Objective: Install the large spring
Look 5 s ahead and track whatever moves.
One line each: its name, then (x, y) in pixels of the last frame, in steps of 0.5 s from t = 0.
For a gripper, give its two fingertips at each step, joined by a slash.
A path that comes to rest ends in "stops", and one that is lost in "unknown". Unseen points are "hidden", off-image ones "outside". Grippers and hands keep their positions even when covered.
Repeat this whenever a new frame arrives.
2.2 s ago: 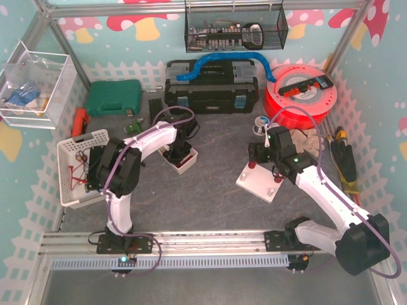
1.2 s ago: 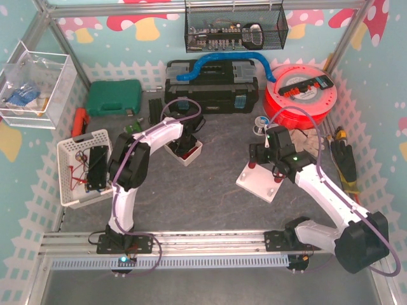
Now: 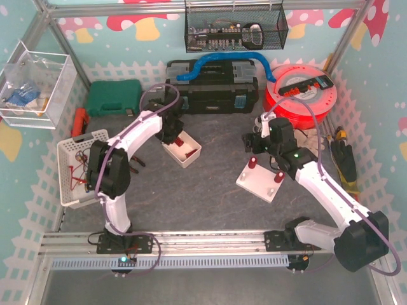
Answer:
large red spring: (178, 141) (192, 129) (203, 123) (203, 123) (203, 124) (204, 124) (219, 139) (242, 163) (262, 184) hidden hidden
robot's left gripper: (171, 140)/(176, 134) (183, 131)/(186, 125) (199, 125)/(202, 118) (200, 126)/(203, 119) (200, 126)/(203, 119) (200, 125)/(203, 118) (187, 126)/(196, 107) (178, 117)/(194, 102) (176, 115)/(194, 102) stops
robot's right gripper: (243, 136)/(265, 132) (229, 142)/(244, 129) (213, 138)/(221, 127) (207, 128)/(215, 116) (199, 133)/(207, 120) (204, 126)/(207, 121) (212, 125)/(217, 120) (240, 142)/(246, 140) (263, 185)/(270, 186) (274, 185)/(281, 187) (273, 185)/(279, 187)

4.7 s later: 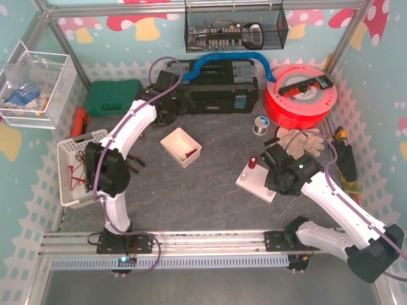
large red spring: (191, 154) (191, 154) (191, 154) (191, 154) (191, 154) (190, 153) (185, 148) hidden hidden (184, 118) (192, 121)
robot's left gripper: (176, 118)/(193, 105) (175, 118)/(192, 105) (173, 119)/(190, 106) (171, 129)/(184, 120) (181, 140)/(191, 141) (184, 152)/(192, 155) (181, 146)/(187, 148) (179, 144)/(185, 147) (179, 144)/(185, 146) (180, 124)/(186, 126) (196, 131)/(200, 136)
robot's right gripper: (274, 184)/(280, 186) (271, 185)/(278, 187) (268, 189)/(274, 191) (258, 177)/(275, 180) (254, 152)/(275, 151) (249, 134)/(271, 130) (249, 133)/(271, 130) (249, 133)/(271, 130) (249, 129)/(271, 126) (243, 122)/(264, 119) (226, 116)/(238, 115)

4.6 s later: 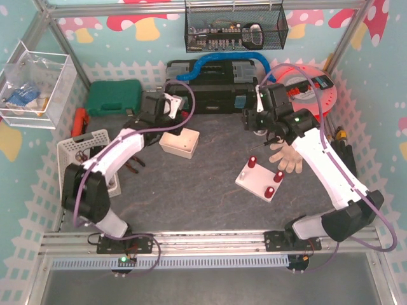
large red spring: (184, 115) (195, 123) (205, 130) (213, 133) (222, 141) (242, 163) (241, 170) hidden hidden (242, 177) (242, 177)
robot's left gripper: (181, 120)/(187, 122) (201, 132)/(205, 137) (209, 134)/(212, 140) (211, 134)/(214, 141) (199, 122)/(214, 141) (161, 115)/(183, 119) (156, 115)/(178, 118) (156, 116)/(178, 118) (155, 116)/(178, 118) (150, 114)/(172, 115) (128, 124)/(151, 122)
robot's right gripper: (242, 117)/(262, 115) (221, 119)/(231, 118) (211, 126)/(219, 125) (210, 134)/(214, 133) (220, 135)/(225, 134) (240, 161)/(246, 158) (240, 170)/(246, 167) (240, 171)/(246, 168) (237, 173)/(246, 169) (233, 141)/(257, 135) (274, 125)/(298, 127)

